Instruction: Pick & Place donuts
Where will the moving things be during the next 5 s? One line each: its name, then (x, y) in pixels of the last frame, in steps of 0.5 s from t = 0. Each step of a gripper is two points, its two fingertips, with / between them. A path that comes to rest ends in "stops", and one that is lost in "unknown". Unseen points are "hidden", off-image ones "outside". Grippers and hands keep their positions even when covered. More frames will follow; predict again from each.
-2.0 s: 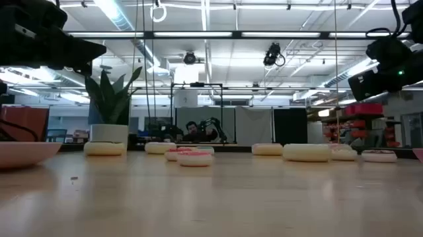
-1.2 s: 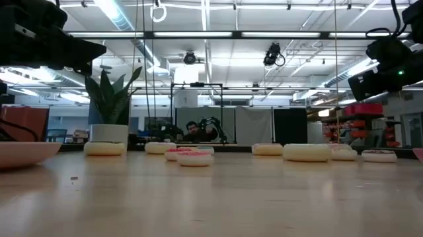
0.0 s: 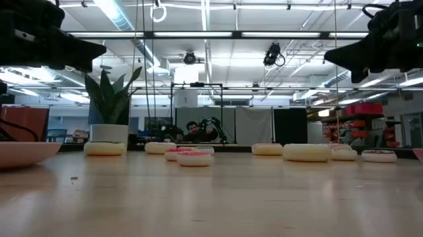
large cream-glazed donut: (307, 153) (307, 153) (307, 153) (307, 153) (307, 153) (306, 152) (302, 118) (392, 105) hidden hidden hidden
robot's left gripper: (104, 51)/(103, 51) (105, 50)/(104, 49) (105, 47)/(104, 46) (105, 44)/(104, 43) stops
robot's right gripper: (325, 54)/(324, 56) (325, 44)/(323, 47) (309, 69)/(306, 73) (300, 124)/(297, 125) (304, 150)/(301, 149) (301, 153)/(299, 152) (292, 118)/(292, 118) (387, 111)/(386, 112) outside outside outside

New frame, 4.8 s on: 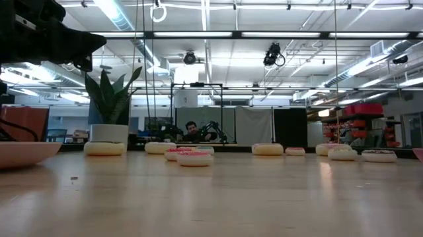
small red-iced donut: (180, 155) (180, 155) (180, 155) (180, 155) (180, 155) (180, 155) (180, 154) (180, 150) (179, 154) (179, 149) (180, 143)
robot's left gripper: (105, 42)/(104, 41) (105, 42)/(104, 41) (109, 25)/(108, 24) (162, 73)/(162, 73) (182, 101)/(183, 102) (176, 139)/(178, 144) (176, 144)/(181, 151) (181, 150)/(188, 158) (182, 148)/(189, 154) (176, 152)/(184, 159) (178, 151)/(185, 157)
robot's right gripper: outside outside (355, 58)/(348, 66) (325, 90)/(325, 92) (331, 96)/(330, 97) (335, 95)/(333, 97) stops

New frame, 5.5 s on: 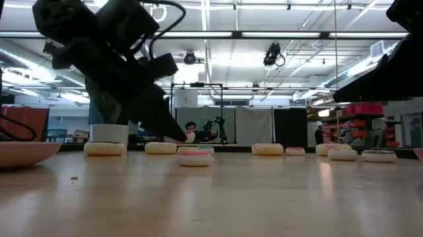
small red-iced donut: (180, 136) (126, 120) (8, 134) hidden hidden hidden hidden hidden hidden hidden hidden
shallow pale pink bowl: (21, 155) (21, 155) (7, 151) stops
robot's left gripper: (181, 134)/(185, 139) (137, 115)/(134, 118) (5, 137)/outside outside outside outside (90, 61)/(87, 53) (121, 96)/(119, 91) (153, 104)/(151, 104) (157, 101)/(155, 101) (157, 101)/(155, 101)
robot's right gripper: (336, 96)/(333, 98) (336, 96)/(333, 98) (333, 94)/(332, 96) (330, 94)/(329, 96) (330, 94)/(329, 96) (328, 98)/(327, 100) (284, 110)/(278, 112) (273, 110)/(275, 110) (267, 120)/(272, 119) (264, 138)/(267, 134) (260, 151)/(262, 146)

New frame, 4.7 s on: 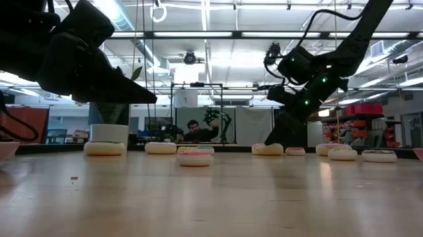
large tan donut with pale pink glaze: (268, 149) (267, 149) (282, 127) (368, 91) hidden hidden hidden hidden hidden hidden hidden
robot's left gripper: (157, 100)/(155, 100) (157, 101)/(155, 101) (156, 102)/(154, 102) (155, 104)/(153, 105) (155, 104)/(153, 105) (155, 105)/(153, 104) (155, 105)/(153, 104) (182, 70)/(184, 65) (253, 84)/(270, 83) (251, 95)/(264, 97) (192, 118)/(186, 127)
robot's right gripper: (265, 145)/(269, 140) (261, 154)/(262, 150) (266, 127)/(266, 127) (363, 105)/(362, 106) outside outside outside outside outside outside/(412, 22) (392, 29)/(385, 42)

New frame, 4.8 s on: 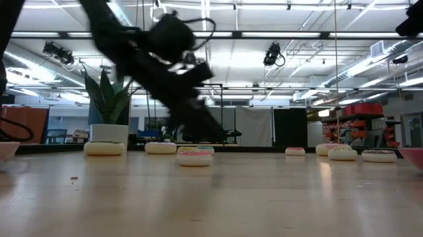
small pink-iced donut: (195, 159) (195, 159) (195, 159) (196, 151) (127, 132) (57, 112) (1, 97) hidden hidden hidden hidden
robot's left gripper: (218, 129)/(219, 141) (176, 128)/(164, 132) (203, 148)/(200, 157) (204, 156)/(204, 166) (193, 154)/(188, 167) (157, 110)/(142, 126) outside (6, 131)/outside outside (69, 66)/(54, 69) (116, 99)/(109, 108)
robot's right gripper: (407, 16)/(396, 32) (375, 31)/(371, 44) outside/(365, 7) outside/(364, 3) outside/(364, 2) outside/(364, 2) outside outside outside (324, 80)/(330, 85) (335, 145)/(347, 133)

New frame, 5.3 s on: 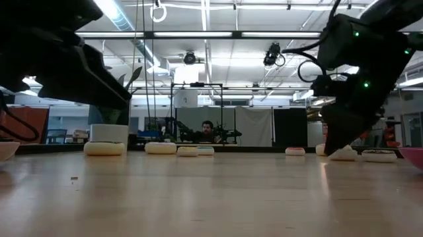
small white donut with sprinkles: (342, 155) (342, 155) (339, 143) hidden hidden (359, 40) (231, 87) (165, 147) (154, 171) (154, 176) (155, 178)
robot's left gripper: (131, 98)/(127, 107) (135, 99)/(133, 108) (135, 99)/(132, 108) (134, 99)/(132, 108) (134, 98)/(131, 108) (120, 73)/(92, 85) (102, 94)/(76, 99) (112, 111)/(74, 123) (140, 134)/(95, 152) (177, 157)/(146, 171) (194, 171)/(157, 199)
robot's right gripper: (328, 155)/(340, 148) (334, 160)/(344, 156) (335, 154)/(340, 152) (399, 82)/(399, 87) outside (342, 43)/(340, 51) (210, 83)/(211, 86) (145, 168)/(150, 166) (149, 155)/(170, 151) (231, 72)/(244, 90) (270, 4)/(276, 55)

